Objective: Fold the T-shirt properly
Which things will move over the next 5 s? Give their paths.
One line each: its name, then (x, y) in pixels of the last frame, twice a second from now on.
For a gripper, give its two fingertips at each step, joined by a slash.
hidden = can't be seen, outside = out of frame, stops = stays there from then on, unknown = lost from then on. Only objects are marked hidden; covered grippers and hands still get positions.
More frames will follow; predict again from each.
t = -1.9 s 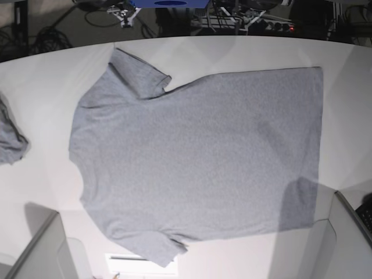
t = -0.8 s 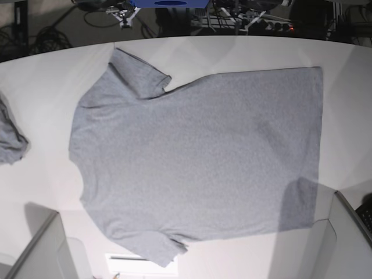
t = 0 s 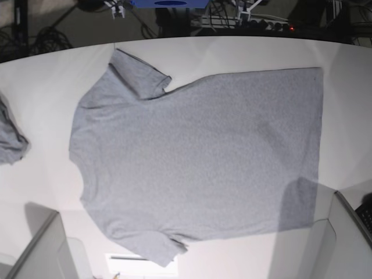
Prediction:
robot's left gripper: (239, 0)/(239, 0) outside outside (286, 2)/(286, 2) (286, 18)/(286, 18) (315, 49)/(315, 49) (342, 68)/(338, 68) (354, 51)/(337, 58) (354, 53)/(337, 60) (337, 63)/(323, 72) (325, 71)/(312, 80)
robot's right gripper: outside outside outside (60, 6)/(60, 6) (36, 35)/(36, 34) (63, 82)/(63, 82) (99, 79)/(88, 74) (103, 71)/(93, 64) (123, 73)/(112, 68) (120, 65)/(120, 65) (120, 65)/(120, 65)

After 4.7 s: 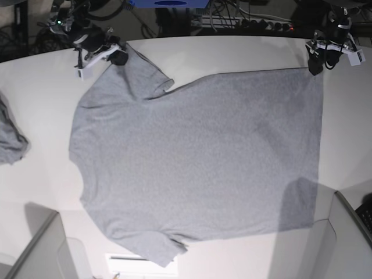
grey T-shirt: (195, 154) (196, 152) (198, 150) (200, 148) (200, 149) (200, 150) (201, 157) (201, 163) (202, 163) (204, 154) (206, 153)
robot's left gripper: (328, 66)/(313, 73) (317, 78)/(304, 85) (309, 79)/(306, 81) (313, 75)/(312, 76) (314, 73)/(314, 73) (313, 81)/(313, 81) (325, 100)/(324, 100) (327, 107)/(327, 107) (327, 107)/(327, 107) (325, 75)/(325, 75) (324, 74)/(323, 74)
robot's right gripper: (120, 65)/(120, 65) (120, 65)/(120, 65) (120, 65)/(120, 65) (117, 62)/(117, 62) (125, 62)/(125, 62) (125, 88)/(125, 88) (132, 116)/(131, 116) (142, 141)/(142, 141) (140, 148)/(139, 148) (124, 114)/(124, 114) (120, 126)/(120, 126)

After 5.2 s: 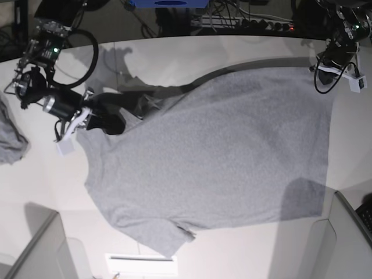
grey T-shirt: (206, 156) (206, 161) (205, 164) (205, 166) (205, 168) stops
robot's left gripper: (323, 82)/(322, 82) (314, 95)/(314, 96) (321, 105)/(321, 106) (324, 113)/(323, 113) (325, 120)/(325, 120) (322, 121)/(322, 122) (329, 124)/(329, 125) (324, 129)/(323, 130) (333, 139)/(322, 153) (343, 81)/(336, 95) (338, 81)/(330, 93)
robot's right gripper: (118, 135)/(118, 135) (138, 147)/(138, 147) (159, 154)/(159, 154) (164, 160)/(164, 160) (164, 164)/(164, 164) (179, 168)/(178, 168) (171, 166)/(171, 166) (173, 165)/(165, 163) (147, 178)/(137, 173) (92, 139)/(86, 129) (99, 127)/(93, 115)

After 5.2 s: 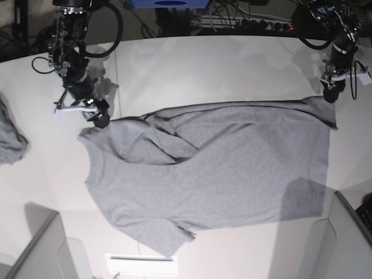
grey T-shirt: (205, 170) (205, 170) (207, 172) (209, 175) (210, 173) (209, 153) (208, 132) (207, 123) (206, 119) stops
robot's left gripper: (337, 89)/(330, 102) (337, 102)/(329, 115) (330, 109)/(329, 109) (337, 116)/(336, 116) (360, 135)/(359, 136) (343, 90)/(343, 90) (340, 65)/(340, 66) (340, 64)/(340, 65) (341, 64)/(340, 65) (342, 65)/(341, 65) (349, 60)/(337, 70)
robot's right gripper: (99, 128)/(92, 116) (98, 138)/(91, 126) (98, 142)/(92, 129) (86, 145)/(86, 145) (75, 158)/(75, 158) (79, 112)/(79, 112) (80, 91)/(79, 90) (80, 76)/(80, 75) (82, 73)/(82, 73) (83, 68)/(82, 68) (77, 76)/(73, 66)

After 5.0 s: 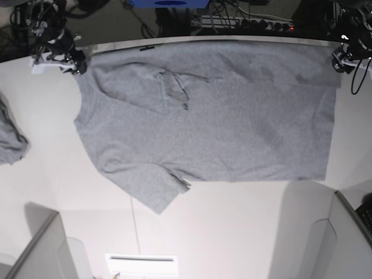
robot's left gripper: (349, 60)/(337, 70) outside (355, 122)/(354, 123) (350, 116)/(350, 117) (350, 117)/(350, 117) (348, 112)/(348, 112) (349, 111)/(349, 111) (349, 135)/(344, 137) (348, 164)/(327, 174) (340, 172)/(319, 180) (326, 174)/(304, 180)
robot's right gripper: (77, 76)/(73, 66) (50, 98)/(46, 89) (99, 171)/(86, 163) (122, 201)/(104, 199) (126, 196)/(108, 197) (133, 187)/(114, 190) (134, 188)/(125, 190) (130, 188)/(130, 189) stops

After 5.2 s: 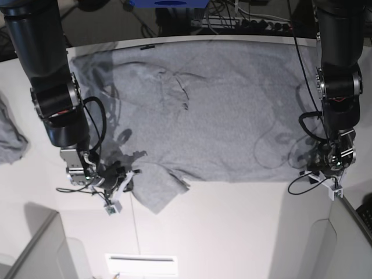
grey T-shirt: (205, 117) (206, 117) (205, 117) (205, 113) (205, 105) (206, 99) (206, 92) (206, 89) (205, 87) (206, 96) (207, 105)
robot's left gripper: (322, 173)/(309, 177) (311, 176)/(310, 176) (314, 173)/(313, 174) (328, 170)/(327, 170) (324, 164)/(323, 164) (337, 156)/(335, 156) (330, 134)/(329, 134) (329, 106)/(328, 106) (328, 97)/(327, 97) (349, 98)/(321, 95) (333, 89)/(333, 89)
robot's right gripper: (129, 188)/(128, 188) (129, 193)/(128, 193) (119, 198)/(119, 198) (109, 190)/(109, 190) (101, 168)/(100, 168) (96, 149)/(95, 149) (96, 128)/(96, 128) (101, 102)/(101, 102) (102, 95)/(102, 95) (97, 91)/(85, 93) (105, 99)/(105, 99)

